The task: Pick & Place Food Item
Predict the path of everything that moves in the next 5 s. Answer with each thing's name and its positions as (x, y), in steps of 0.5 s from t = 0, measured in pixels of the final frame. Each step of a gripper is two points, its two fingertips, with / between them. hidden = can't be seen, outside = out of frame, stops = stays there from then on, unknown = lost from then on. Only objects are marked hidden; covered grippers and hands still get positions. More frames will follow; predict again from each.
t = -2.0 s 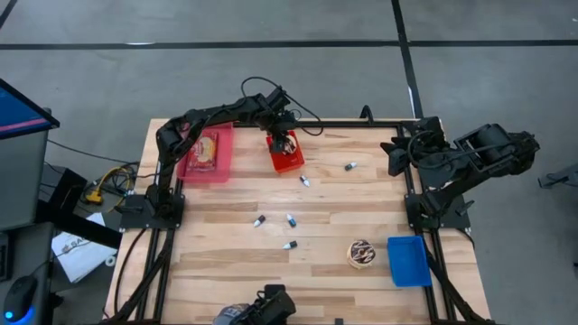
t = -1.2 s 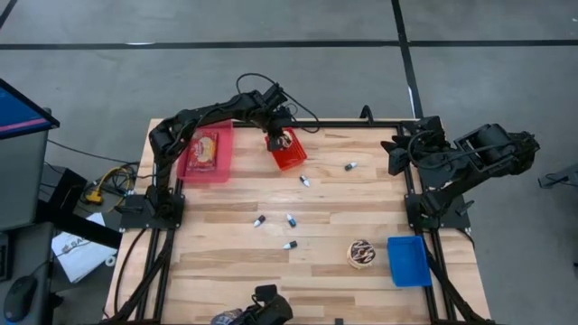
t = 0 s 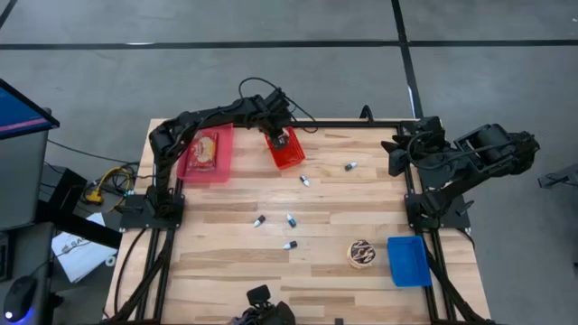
orange donut: (280, 139) (277, 141) (277, 141) hidden hidden hidden (284, 155) stops
robot's left gripper: (279, 133)/(280, 134) (278, 130)/(280, 135) (279, 130)/(283, 136) (287, 161)/(289, 166) (290, 158)/(291, 163) (287, 163)/(289, 168) (283, 161)/(284, 166) (281, 163)/(282, 167) (278, 163)/(279, 167) (274, 158)/(275, 163) (277, 149)/(278, 154)

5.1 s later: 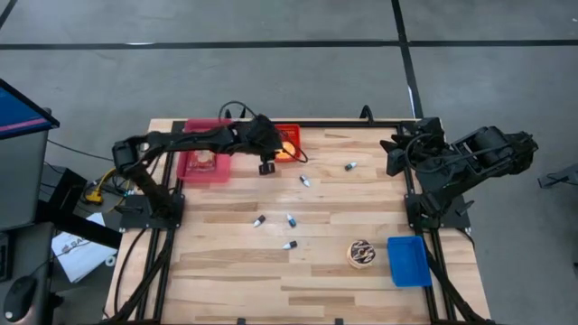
robot's left gripper: (279, 149)/(280, 154) (290, 151)/(291, 156) (266, 131)/(267, 137) (251, 139)/(250, 146) (254, 147)/(254, 153) (253, 144)/(252, 150) stops
robot's right gripper: (381, 141)/(391, 137) (376, 183)/(385, 177) (376, 230)/(387, 224) (368, 251)/(379, 238) (360, 252)/(371, 240) (362, 255)/(373, 244) (362, 252)/(371, 243) (361, 250)/(368, 242) (359, 251)/(368, 243) (361, 249)/(366, 244) (359, 246)/(364, 241)

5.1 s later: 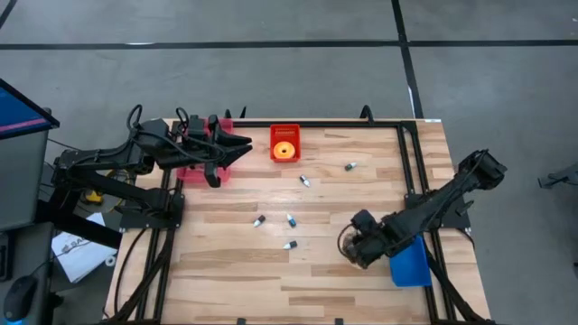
chocolate striped donut: (356, 245) (325, 197) (303, 149) (287, 134) (287, 136) stops
robot's left gripper: (252, 140)/(252, 146) (250, 154)/(252, 159) (243, 159)/(245, 165) (241, 146)/(243, 151) (243, 140)/(246, 144) stops
robot's right gripper: (355, 241)/(361, 237) (323, 192)/(329, 189) (305, 148)/(310, 146) (290, 130)/(295, 128) (289, 132)/(294, 130) (288, 130)/(293, 128) (287, 136)/(292, 134) stops

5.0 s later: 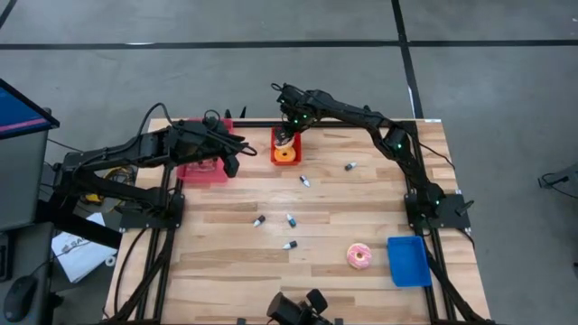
robot's left gripper: (245, 139)/(248, 143) (244, 137)/(248, 142) (234, 140)/(237, 144) (222, 143)/(224, 148) (225, 154)/(227, 158) (246, 168)/(247, 173) (246, 172)/(247, 178) (249, 176)/(249, 181) stops
robot's right gripper: (286, 135)/(292, 133) (285, 134)/(291, 131) (296, 133)/(302, 127) (315, 157)/(321, 147) (352, 213)/(358, 204) (363, 248)/(371, 238) (360, 253)/(369, 241) (361, 257)/(371, 245) stops

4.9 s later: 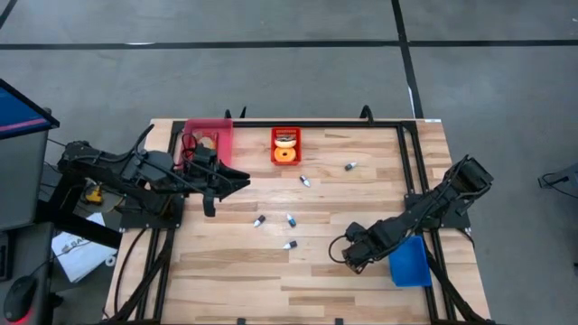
pink frosted donut: hidden hidden hidden hidden hidden (336, 243) (312, 192) (292, 150) (288, 146) stops
robot's left gripper: (250, 177)/(250, 182) (250, 177)/(250, 182) (250, 176)/(250, 182) (250, 176)/(250, 182) (250, 176)/(250, 182) (249, 174)/(250, 179) (244, 171)/(246, 176) (237, 154)/(241, 158) (224, 138)/(227, 142) stops
robot's right gripper: (358, 257)/(367, 245) (357, 257)/(367, 245) (358, 255)/(364, 248) (357, 255)/(363, 248) (352, 256)/(356, 250) (333, 241)/(338, 235) (308, 189)/(313, 184) (289, 147)/(294, 143) stops

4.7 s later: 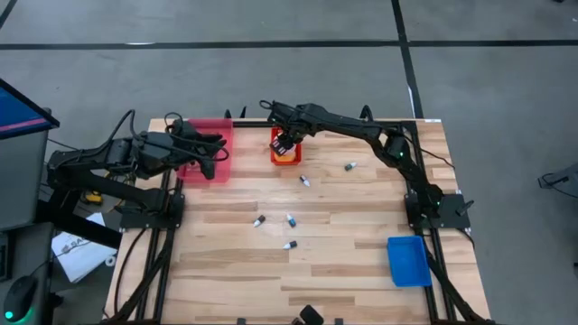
robot's right gripper: (287, 141)/(292, 137) (287, 144)/(292, 140) (286, 144)/(292, 140) (287, 146)/(294, 141) (285, 151)/(294, 144) (286, 146)/(295, 139) (297, 139)/(306, 132) (299, 134)/(308, 127) (299, 136)/(309, 129) (277, 173)/(280, 171) (287, 177)/(287, 177)

